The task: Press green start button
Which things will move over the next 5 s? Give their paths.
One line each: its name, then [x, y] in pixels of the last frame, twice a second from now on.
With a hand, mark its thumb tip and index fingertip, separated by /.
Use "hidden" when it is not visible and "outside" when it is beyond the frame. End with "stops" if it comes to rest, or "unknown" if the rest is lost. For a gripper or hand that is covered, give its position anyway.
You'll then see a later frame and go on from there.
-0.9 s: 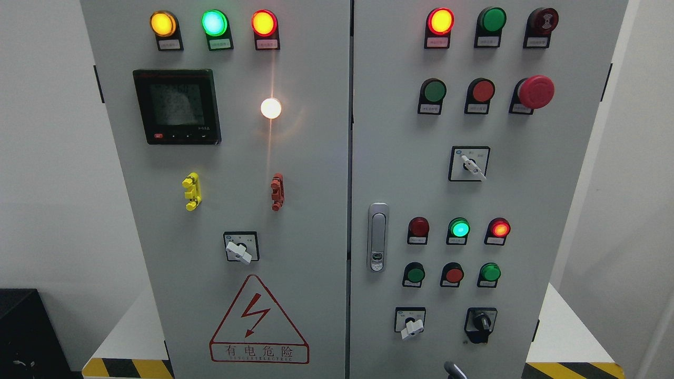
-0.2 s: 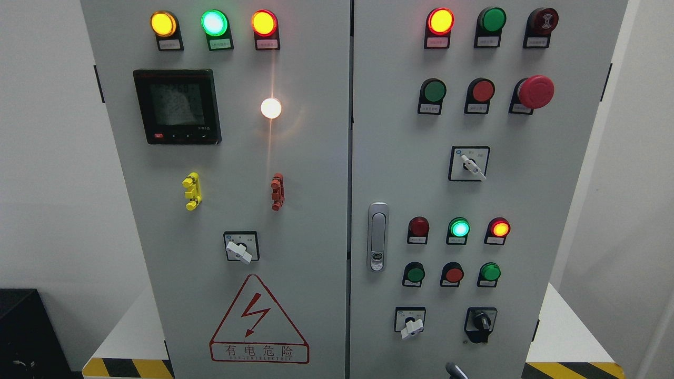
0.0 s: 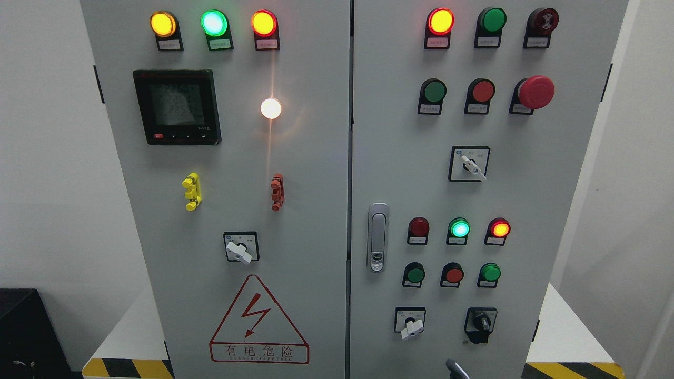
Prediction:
five-fingered robot hand: [433, 378]/[450, 362] [436, 378]/[459, 354] [438, 378]/[467, 333] [427, 376]/[457, 310] [416, 363]/[446, 297] [405, 358]/[432, 293] [399, 348]/[424, 286] [395, 339]/[418, 283] [393, 337]/[416, 279] [392, 334]/[415, 276] [393, 333]/[414, 274]

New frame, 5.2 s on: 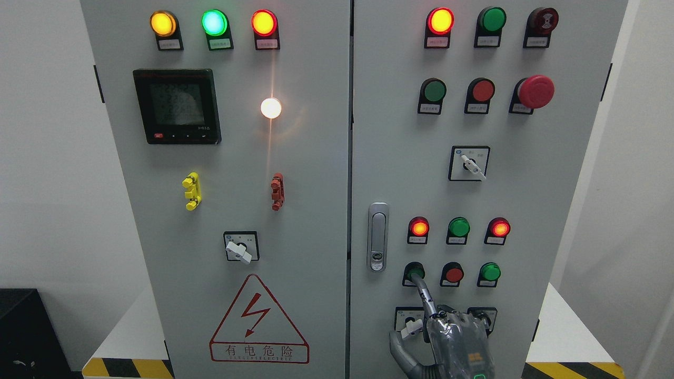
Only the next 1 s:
five-fingered robot hand: [394, 334]/[414, 274] [402, 345]/[428, 286] [411, 357]/[442, 298]

